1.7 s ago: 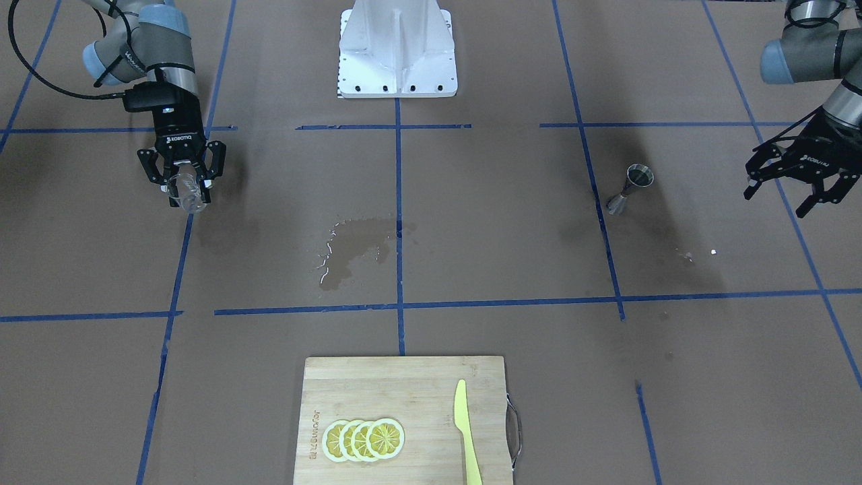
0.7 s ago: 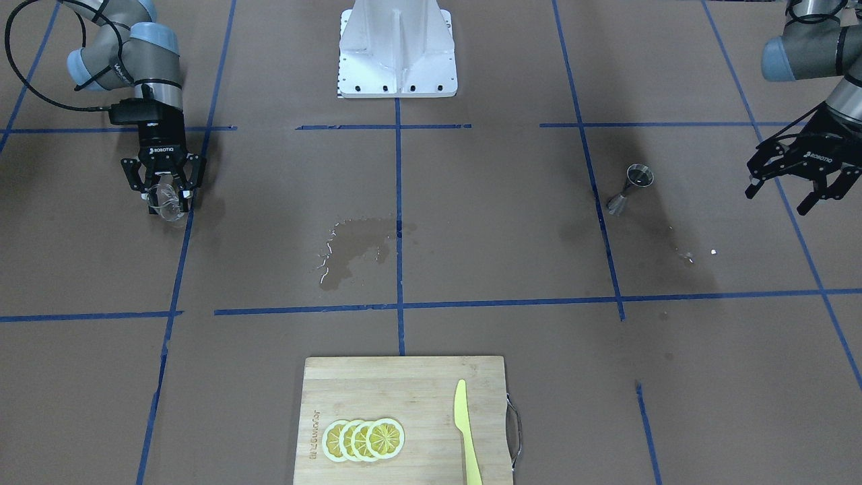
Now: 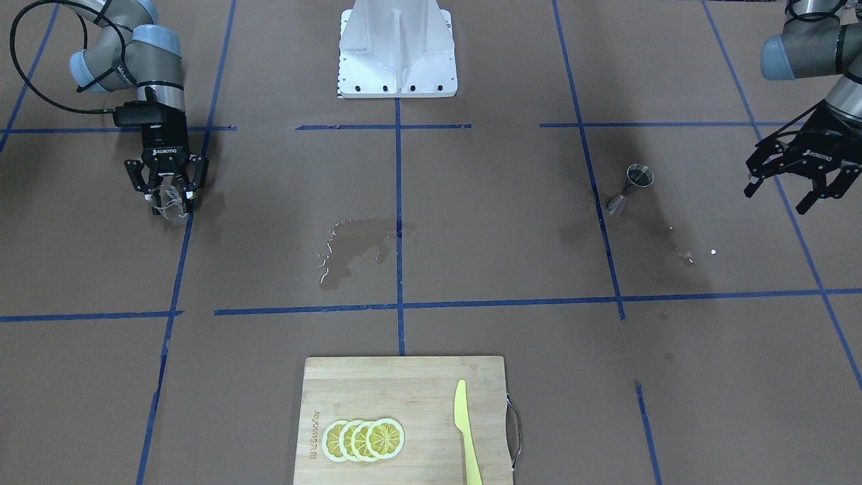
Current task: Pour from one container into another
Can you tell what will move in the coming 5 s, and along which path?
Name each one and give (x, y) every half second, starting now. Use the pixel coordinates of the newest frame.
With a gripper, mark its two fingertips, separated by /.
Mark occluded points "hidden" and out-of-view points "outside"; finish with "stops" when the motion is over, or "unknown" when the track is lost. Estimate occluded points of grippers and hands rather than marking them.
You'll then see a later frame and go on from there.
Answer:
robot's left gripper: (797, 212)/(748, 197) (797, 211)/(748, 195) (798, 210)/(748, 194) (798, 209)/(749, 194) (798, 209)/(749, 193) (798, 209)/(748, 193) (798, 209)/(748, 193) (799, 203)/(750, 187) (804, 204)/(754, 190) (806, 205)/(756, 191) (819, 209)/(767, 195)
robot's right gripper: (186, 216)/(160, 217) (189, 214)/(160, 216) (192, 212)/(157, 215) (193, 211)/(156, 214) (196, 210)/(154, 213) (199, 208)/(154, 212) (204, 205)/(157, 209) (198, 183)/(152, 190) (193, 160)/(148, 169) (162, 160)/(116, 171) (89, 172)/(37, 185)

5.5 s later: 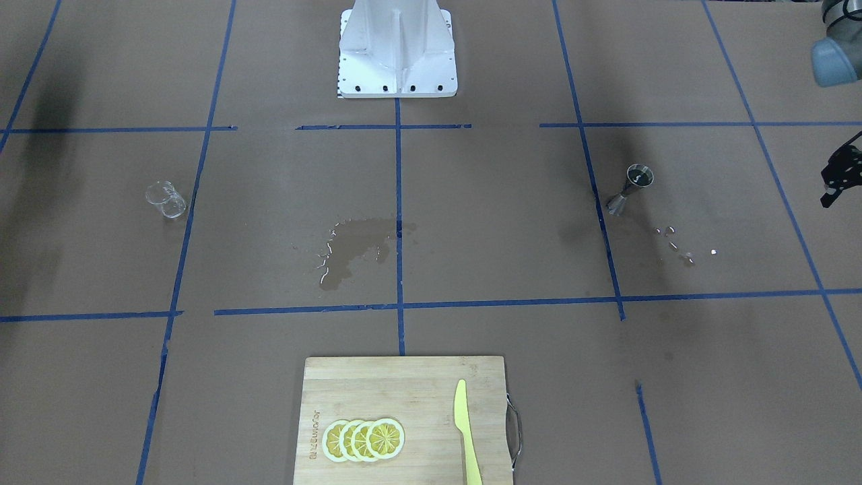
robot's left gripper: outside/(826, 205) outside/(841, 187) outside/(826, 165) outside/(823, 162) outside/(827, 165) outside/(845, 162) outside outside stops

